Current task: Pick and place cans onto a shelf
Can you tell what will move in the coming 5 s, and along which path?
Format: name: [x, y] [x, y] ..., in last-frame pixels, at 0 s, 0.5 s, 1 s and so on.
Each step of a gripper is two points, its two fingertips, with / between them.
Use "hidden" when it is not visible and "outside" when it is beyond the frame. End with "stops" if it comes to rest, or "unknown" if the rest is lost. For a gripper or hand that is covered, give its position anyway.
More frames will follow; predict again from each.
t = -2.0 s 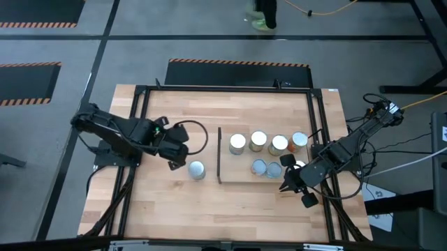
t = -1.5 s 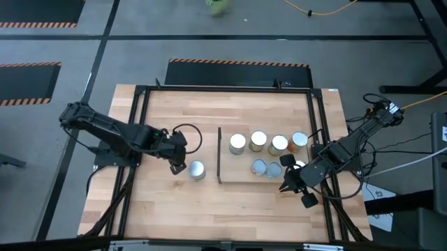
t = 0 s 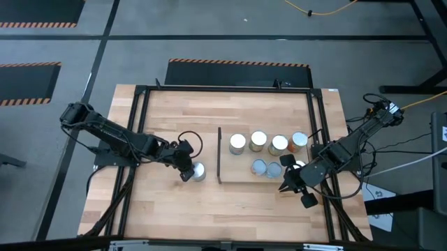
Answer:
tin can with blue label: [198, 172] [198, 174] [197, 182] [212, 199] [232, 218] [241, 208] [243, 179] [244, 169] stops
robot's left gripper: [192, 163]/[194, 167] [193, 165]/[193, 166] [193, 169]/[193, 169] [199, 193]/[199, 193] [220, 206]/[220, 206] [247, 197]/[247, 197] [245, 166]/[245, 166] [237, 158]/[237, 158] stops

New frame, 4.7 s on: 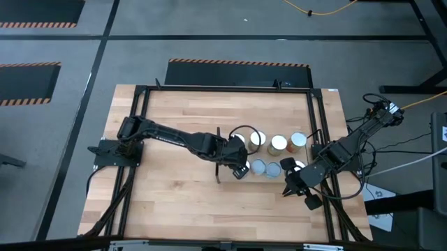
robot's left gripper: [237, 158]/[237, 158] [236, 158]/[237, 159] [235, 157]/[238, 160] [236, 154]/[239, 157] [235, 154]/[238, 157] [218, 151]/[219, 156] [203, 168]/[203, 174] [195, 160]/[195, 165] [187, 151]/[186, 155] [179, 148]/[178, 153] [177, 146]/[177, 150]
robot's right gripper: [284, 196]/[283, 194] [284, 196]/[283, 194] [284, 196]/[283, 194] [284, 196]/[283, 194] [285, 196]/[284, 194] [286, 195]/[285, 193] [286, 195]/[284, 193] [285, 196]/[283, 194] [287, 189]/[285, 187] [305, 167]/[304, 166] [313, 158]/[312, 156]

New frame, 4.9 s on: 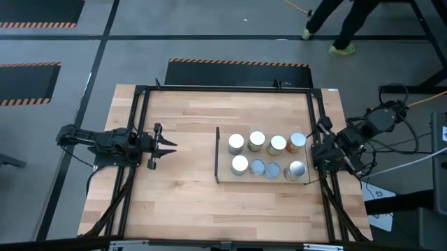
robot's right gripper: [314, 158]/[313, 156] [310, 159]/[309, 158] [300, 164]/[299, 162] [294, 162]/[294, 160] [291, 164]/[290, 162] [286, 151]/[286, 149] [284, 137]/[284, 135] [283, 141]/[283, 140] [287, 138]/[287, 137] stops

